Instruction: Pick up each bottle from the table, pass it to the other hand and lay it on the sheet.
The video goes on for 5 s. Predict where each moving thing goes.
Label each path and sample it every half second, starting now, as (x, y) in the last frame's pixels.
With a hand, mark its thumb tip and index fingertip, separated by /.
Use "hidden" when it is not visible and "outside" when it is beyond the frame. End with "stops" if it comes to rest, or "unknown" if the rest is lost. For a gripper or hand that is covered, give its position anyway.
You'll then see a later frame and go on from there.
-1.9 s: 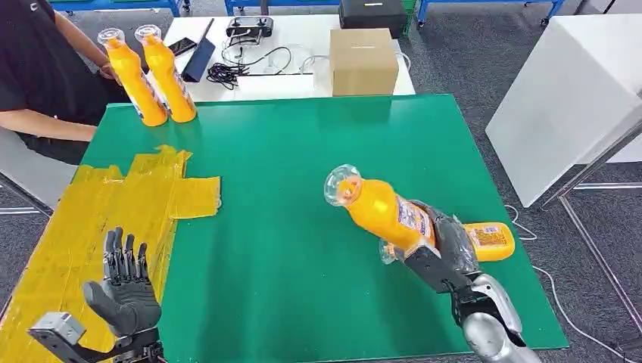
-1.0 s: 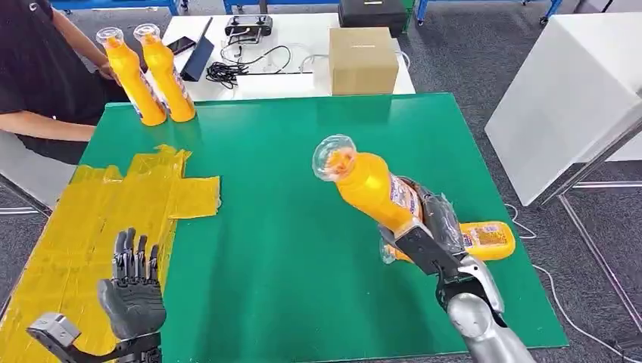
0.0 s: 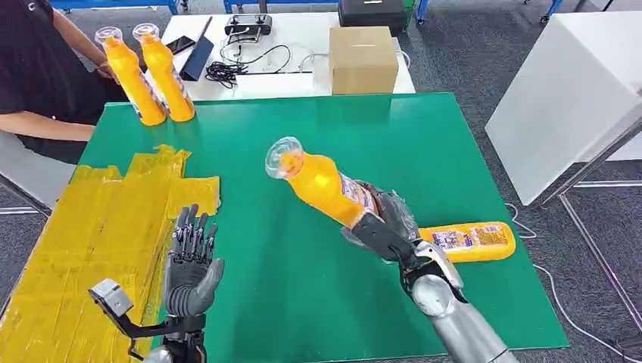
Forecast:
orange juice bottle: (328, 191) (278, 190) (236, 225) (215, 247) (206, 256) (200, 258) (187, 259) (138, 257) (122, 257) (129, 268) (135, 268)
left robot hand: (219, 262)/(185, 209) (228, 258)/(196, 204) (228, 256)/(195, 204) (227, 258)/(196, 211) (223, 262)/(196, 223) (216, 263)/(191, 228) (207, 263)/(176, 230) (172, 266)/(137, 230) (155, 278)/(157, 233) (162, 285)/(164, 242) (170, 284)/(164, 226)
right robot hand: (344, 232)/(356, 183) (306, 233)/(315, 183) (267, 257)/(278, 212) (251, 278)/(259, 231) (243, 286)/(249, 237) (239, 289)/(244, 238) (249, 292)/(255, 234) (334, 292)/(339, 220) (380, 277)/(369, 212) (379, 263)/(366, 202) (377, 265)/(364, 206)

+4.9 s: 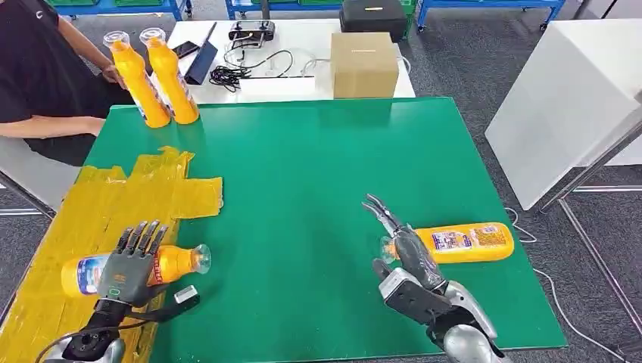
orange juice bottle: (132, 269) (146, 263) (149, 270) (81, 265) (49, 209) (40, 117) (91, 85) (104, 81) stops
orange juice bottle: (452, 244) (452, 244) (452, 244) (452, 244) (452, 244) (452, 244) (452, 244) (452, 244) (446, 240) (438, 235) (438, 236)
left robot hand: (166, 285)/(164, 226) (188, 282)/(164, 226) (131, 262)/(90, 211) (83, 289)/(85, 232) (65, 297)/(86, 238) (69, 292)/(91, 234) (72, 286)/(95, 230) (73, 279)/(98, 226) (74, 275)/(99, 223) (76, 272)/(101, 220) (83, 271)/(109, 221)
right robot hand: (376, 264)/(363, 205) (381, 271)/(368, 211) (382, 286)/(373, 222) (431, 320)/(450, 252) (470, 317)/(503, 257) (503, 288)/(539, 243) (490, 265)/(524, 227) (464, 256)/(496, 218) (450, 254)/(479, 217) (439, 253)/(463, 218) (439, 255)/(462, 222)
human hand on the left: (106, 120)/(112, 130) (78, 103)/(97, 113) (68, 251)/(118, 225) (55, 238)/(47, 255) (47, 191)/(34, 223) (41, 122)/(61, 149) (91, 104)/(106, 123) (101, 120)/(108, 131) (101, 126)/(107, 135) stops

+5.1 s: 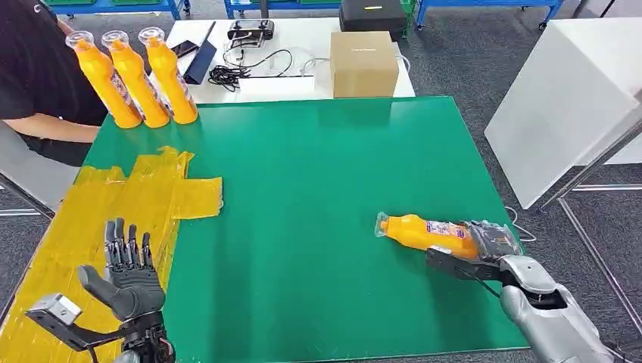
orange juice bottle: (438, 237) (392, 215) (364, 210) (318, 208) (271, 227) (259, 249) (247, 271) (239, 288) (234, 298) (232, 294) (224, 286)
left robot hand: (85, 271)/(110, 222) (111, 272)/(140, 224) (159, 270)/(177, 221) (225, 272)/(207, 213) (245, 279)/(204, 219) (240, 290)/(203, 219) (235, 301)/(202, 220) (241, 314)/(214, 229) (251, 326)/(229, 244) (247, 319)/(218, 263) (238, 305)/(210, 255)
right robot hand: (439, 256)/(462, 223) (403, 249)/(411, 201) (366, 247)/(385, 195) (326, 246)/(341, 197) (295, 264)/(301, 212) (290, 283)/(289, 228) (286, 303)/(277, 245) (284, 316)/(269, 256) (283, 323)/(264, 262) (280, 321)/(261, 262) (274, 324)/(260, 252)

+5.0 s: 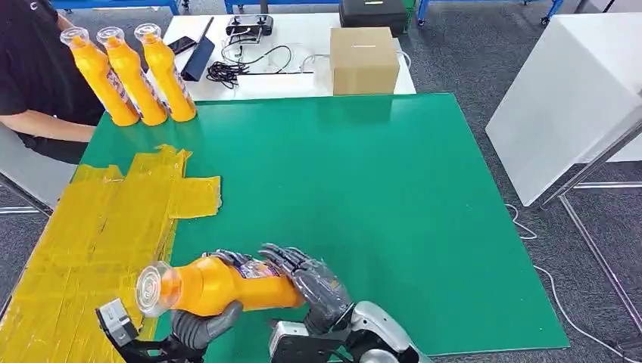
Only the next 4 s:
orange juice bottle: (224, 286) (220, 281) (164, 255) (157, 255) (161, 256) (167, 257) (167, 261) (165, 281) (169, 304)
left robot hand: (238, 305)/(210, 255) (234, 298)/(202, 252) (188, 289)/(171, 236) (185, 285)/(172, 236) (191, 282)/(181, 229) (199, 278)/(193, 220) (205, 275)/(191, 218) (199, 264)/(170, 208) (162, 252)/(120, 204)
right robot hand: (274, 324)/(260, 252) (269, 328)/(267, 249) (304, 326)/(302, 246) (322, 323)/(312, 246) (323, 322)/(310, 245) (319, 320)/(304, 245) (320, 320)/(305, 245) (324, 321)/(309, 247) (326, 326)/(312, 251)
human hand on the left: (102, 127)/(107, 136) (102, 127)/(107, 136) (102, 127)/(107, 136) (102, 127)/(107, 136) (103, 128)/(108, 137) (104, 129)/(109, 138) (104, 128)/(109, 137) (94, 126)/(103, 136) (66, 134)/(87, 149)

